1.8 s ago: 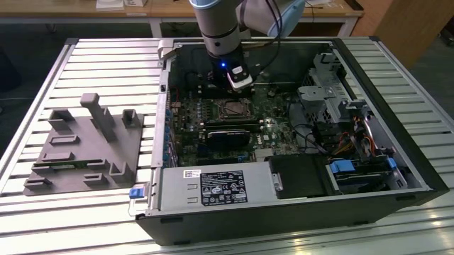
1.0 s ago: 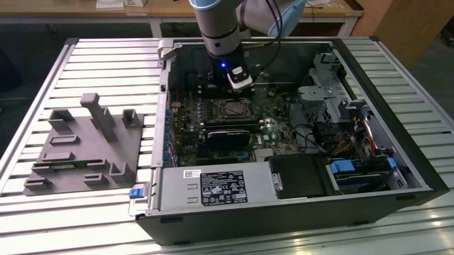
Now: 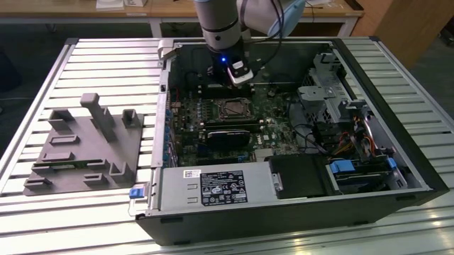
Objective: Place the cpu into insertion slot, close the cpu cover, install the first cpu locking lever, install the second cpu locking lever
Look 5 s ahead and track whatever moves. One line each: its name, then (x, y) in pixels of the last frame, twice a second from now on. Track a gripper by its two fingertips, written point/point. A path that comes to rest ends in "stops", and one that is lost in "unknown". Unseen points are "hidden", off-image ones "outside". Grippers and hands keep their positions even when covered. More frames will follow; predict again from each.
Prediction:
gripper: (237, 96)/(237, 96) (238, 94)/(238, 94) (238, 94)/(238, 94) (237, 97)/(237, 97) (236, 100)/(236, 100) (235, 104)/(235, 104) stops

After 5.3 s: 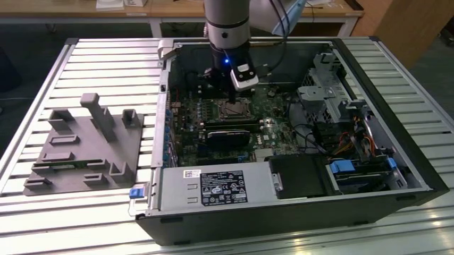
gripper: (234, 105)/(234, 105) (235, 104)/(235, 104) (235, 104)/(235, 104) (235, 104)/(235, 104) (235, 104)/(235, 104) (236, 102)/(235, 102) (236, 103)/(236, 103) (236, 106)/(236, 106) (237, 110)/(237, 110) (238, 113)/(238, 113) (236, 114)/(236, 114)

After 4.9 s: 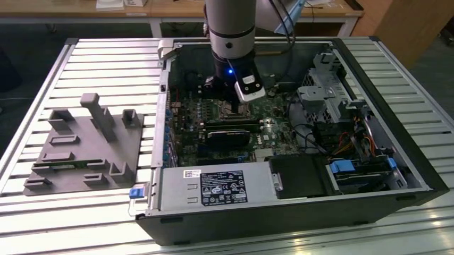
gripper: (237, 114)/(236, 114) (234, 115)/(234, 114) (232, 117)/(232, 117) (232, 119)/(232, 119) (231, 120)/(230, 120) (229, 120)/(229, 120) (227, 122)/(227, 121) (226, 122)/(225, 122) (224, 121)/(224, 121) stops

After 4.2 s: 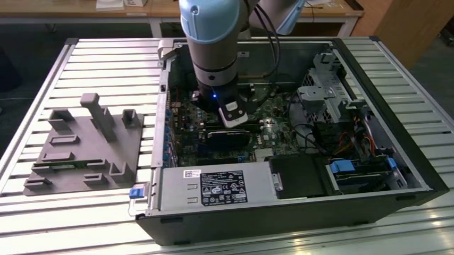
gripper: (224, 121)/(224, 121) (222, 121)/(222, 121) (221, 120)/(221, 120) (221, 120)/(221, 120) (221, 121)/(220, 121) (221, 120)/(221, 120) (221, 117)/(221, 117) (223, 117)/(222, 117) (226, 118)/(226, 118) (229, 115)/(229, 115) (231, 112)/(231, 111)

